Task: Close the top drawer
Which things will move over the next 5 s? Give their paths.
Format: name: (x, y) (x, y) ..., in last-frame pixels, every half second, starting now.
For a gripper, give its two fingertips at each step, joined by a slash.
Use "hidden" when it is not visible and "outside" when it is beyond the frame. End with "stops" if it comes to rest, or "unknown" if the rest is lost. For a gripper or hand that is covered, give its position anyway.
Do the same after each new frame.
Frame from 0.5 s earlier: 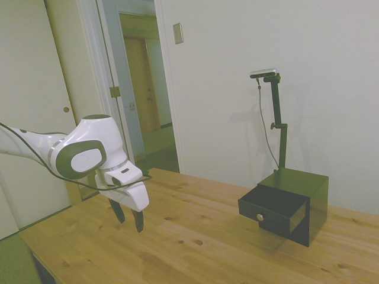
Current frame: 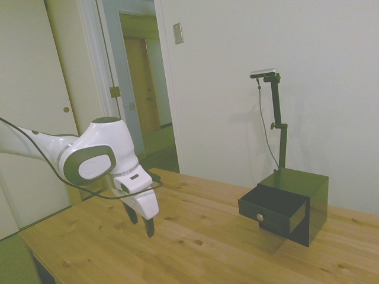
black drawer with metal knob: (273, 208) (273, 208) (273, 208) (273, 208) (273, 208) (273, 208) (273, 208) (276, 205) (283, 201) (286, 198) (289, 196)
robot gripper: (135, 224)/(150, 237) (174, 227)/(192, 243) (213, 230)/(233, 250) (229, 225)/(250, 241) (234, 227)/(248, 237) (240, 227)/(246, 230) (245, 223)/(247, 224) (251, 215)/(254, 216) (262, 208)/(264, 209) (266, 205)/(268, 206) (270, 202)/(272, 203)

